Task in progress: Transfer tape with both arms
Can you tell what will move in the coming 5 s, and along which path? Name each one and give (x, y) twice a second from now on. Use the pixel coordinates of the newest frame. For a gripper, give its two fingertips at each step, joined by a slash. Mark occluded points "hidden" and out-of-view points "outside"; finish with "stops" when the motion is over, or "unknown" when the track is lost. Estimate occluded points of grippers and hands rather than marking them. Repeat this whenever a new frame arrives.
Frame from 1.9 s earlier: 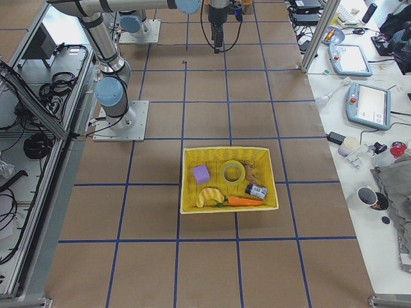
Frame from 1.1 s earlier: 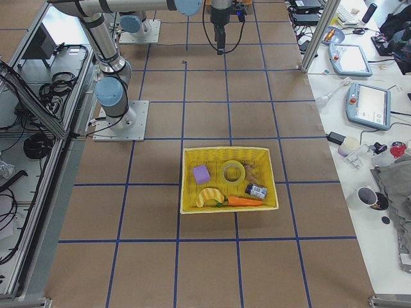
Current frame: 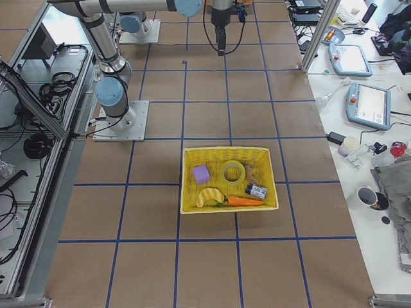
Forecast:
yellow tape roll: (232, 173) (232, 173) (232, 173) (232, 173) (232, 173) (232, 173) (232, 173) (232, 173) (236, 153) (240, 129) (238, 104)
robot's right gripper: (218, 43)/(221, 55) (220, 43)/(223, 55) (233, 56)/(232, 70) (243, 97)/(241, 113) (245, 137)/(243, 156) (243, 152)/(241, 171) (239, 156)/(236, 175) (238, 159)/(235, 174) (237, 162)/(237, 167) (241, 136)/(240, 140) (246, 84)/(244, 87)

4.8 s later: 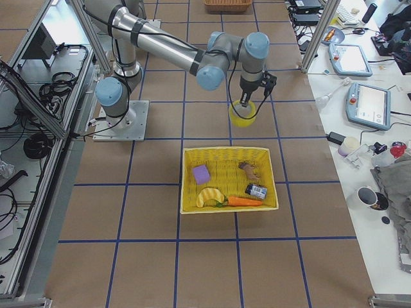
yellow tape roll: (242, 114) (230, 84) (219, 66) (212, 66) (207, 67) stops
robot's left gripper: outside outside outside outside outside outside outside outside/(218, 8) (208, 36)/(211, 45) (204, 50)/(206, 60) (204, 55)/(207, 65)
robot's right gripper: (246, 100)/(245, 103) (239, 67)/(237, 69) (222, 60)/(220, 62) (216, 60)/(214, 62) (211, 62)/(209, 64) (212, 59)/(206, 64) (231, 54)/(223, 63) (236, 53)/(229, 64) (226, 41)/(222, 53) (221, 37)/(218, 50) (218, 40)/(219, 53)

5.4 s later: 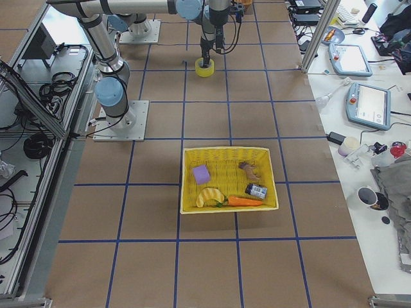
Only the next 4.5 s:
robot's left gripper: (203, 58)/(205, 67) (205, 59)/(205, 61) (218, 31)/(219, 33) outside/(225, 1) outside outside outside outside outside outside

